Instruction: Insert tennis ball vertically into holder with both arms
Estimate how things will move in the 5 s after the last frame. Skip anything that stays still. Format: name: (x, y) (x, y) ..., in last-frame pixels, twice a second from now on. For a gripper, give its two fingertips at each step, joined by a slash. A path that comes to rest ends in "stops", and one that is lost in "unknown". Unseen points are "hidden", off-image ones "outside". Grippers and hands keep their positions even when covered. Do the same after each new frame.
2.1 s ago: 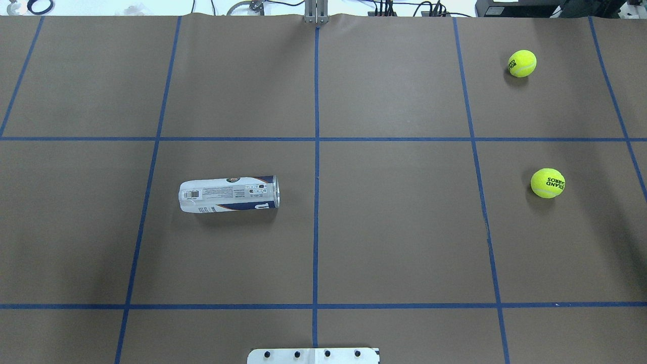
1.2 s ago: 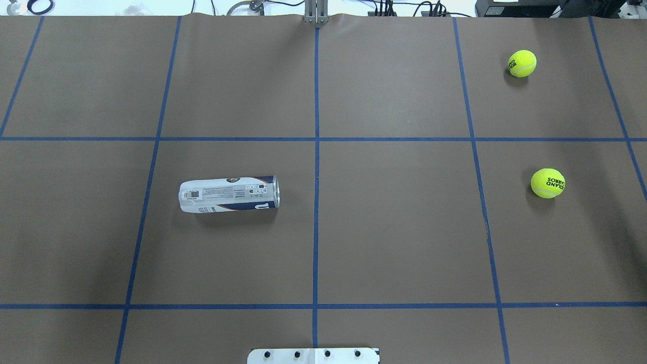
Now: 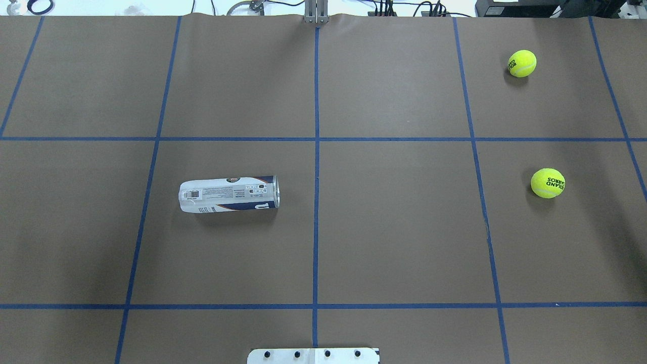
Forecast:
robot's left gripper: outside outside outside outside (50, 91)/(68, 105) (156, 99)/(173, 126) (230, 129)/(239, 165) (264, 149)/(270, 187) (272, 152)/(275, 191) (271, 160)/(271, 199) (272, 169)/(272, 207)

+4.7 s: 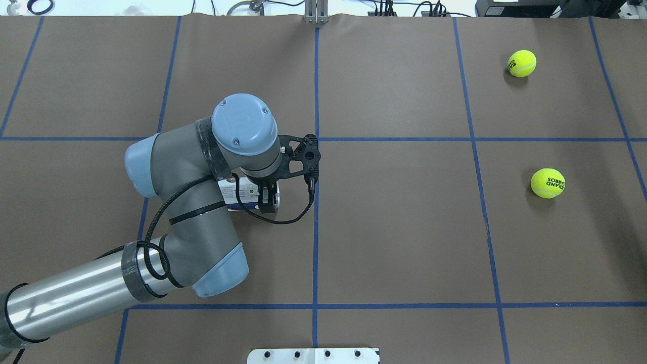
white and blue ball can: (229, 194) (229, 194) (229, 194) (229, 194) (229, 194) (231, 193) (234, 190) (264, 168) (295, 145) (325, 122) (332, 121)
robot's left gripper: (271, 163)/(271, 202) (273, 171)/(272, 209) (277, 173)/(276, 209) (273, 174)/(273, 210) (274, 175)/(273, 211) (274, 176)/(273, 210) (280, 175)/(279, 204) (307, 143)/(312, 173) (334, 103)/(348, 135) (338, 79)/(359, 107) (338, 76)/(363, 102)

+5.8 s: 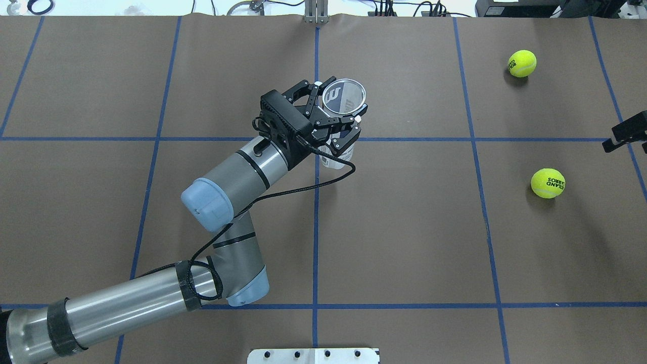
white and blue ball can: (341, 122) (340, 122) (338, 121) (338, 120) (337, 121) (335, 125) (333, 129) (331, 133) (330, 136) (327, 140) (324, 144)
yellow tennis ball: (548, 183) (549, 183) (549, 182) (549, 182) (543, 176) (516, 152) (489, 128) (454, 108) (412, 93) (388, 83) (372, 77)
robot's left gripper: (336, 82)/(363, 106) (332, 80)/(360, 103) (331, 80)/(359, 103) (331, 80)/(359, 103) (331, 79)/(359, 103) (327, 84)/(355, 107) (326, 92)/(352, 114) (325, 95)/(351, 118) (324, 99)/(350, 121) (321, 102)/(346, 125) (316, 110)/(341, 132)
robot's right gripper: (606, 148)/(642, 150) (571, 178)/(609, 174) (545, 189)/(582, 186) (531, 190)/(565, 187) (526, 186)/(550, 184) (515, 170)/(540, 168) (480, 137)/(507, 138) (427, 110)/(457, 117) (390, 94)/(421, 105) (364, 80)/(396, 95) (349, 76)/(382, 91)

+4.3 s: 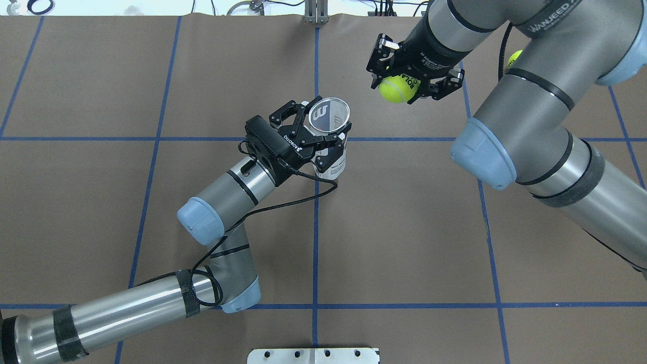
white and blue ball can: (330, 138) (325, 142) (322, 147) stops
yellow tennis ball: (397, 87) (377, 78) (369, 77) (366, 81) (361, 84) (346, 98) (330, 111) (319, 113) (316, 125) (322, 161) (325, 176)
robot's left gripper: (322, 100)/(348, 123) (319, 106)/(344, 129) (315, 112)/(340, 134) (310, 111)/(340, 138) stops
robot's right gripper: (375, 86)/(407, 100) (356, 77)/(388, 92) (347, 77)/(379, 92) (344, 80)/(376, 95) (332, 91)/(364, 106) (318, 103)/(349, 117) (311, 109)/(342, 122) (302, 111)/(333, 124) (297, 115)/(332, 128) (293, 112)/(336, 128) (340, 85)/(382, 102)

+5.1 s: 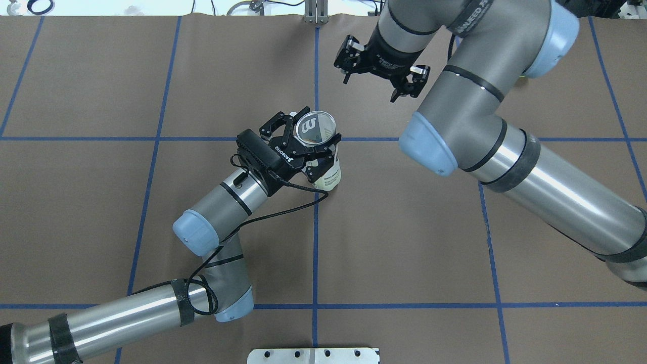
yellow tennis ball: hidden (522, 64) (522, 64) (522, 64) (522, 64) (522, 64) (522, 64) (522, 63) (520, 59) (509, 50) (455, 62)
robot's left gripper: (310, 110)/(339, 135) (309, 112)/(339, 137) (307, 113)/(337, 137) (307, 112)/(337, 136) (307, 112)/(337, 136) (307, 112)/(337, 136) (306, 111)/(337, 136) (301, 113)/(331, 137) (303, 112)/(334, 136) (309, 119)/(339, 144) (315, 122)/(346, 147)
robot's right gripper: (352, 80)/(395, 96) (431, 60)/(473, 72) (501, 43)/(542, 54) (523, 42)/(560, 51) (519, 52)/(554, 60) (510, 60)/(544, 67) (506, 64)/(539, 70) (506, 66)/(535, 71) (504, 61)/(528, 66) (492, 52)/(516, 59) (444, 52)/(469, 67)

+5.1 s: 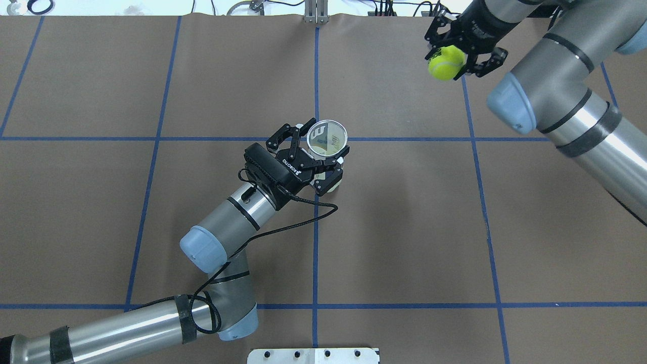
yellow tennis ball: (446, 64) (380, 103) (348, 123) (336, 131) (329, 135) (325, 136) (325, 157) stops
robot's left gripper: (316, 122)/(347, 147) (317, 121)/(348, 146) (317, 122)/(347, 147) (318, 123)/(347, 147) (318, 123)/(346, 147) (317, 123)/(346, 147) (317, 124)/(346, 147) (304, 120)/(337, 146) (224, 111)/(257, 138) (117, 71)/(156, 92) (49, 37)/(90, 49)
robot's right gripper: (431, 58)/(456, 75) (359, 102)/(385, 123) (325, 116)/(352, 138) (314, 126)/(342, 147) (314, 127)/(341, 147) (307, 122)/(339, 146) (305, 117)/(344, 146) (340, 94)/(378, 125) (394, 80)/(432, 108) (476, 88)/(516, 104) (533, 90)/(574, 97)

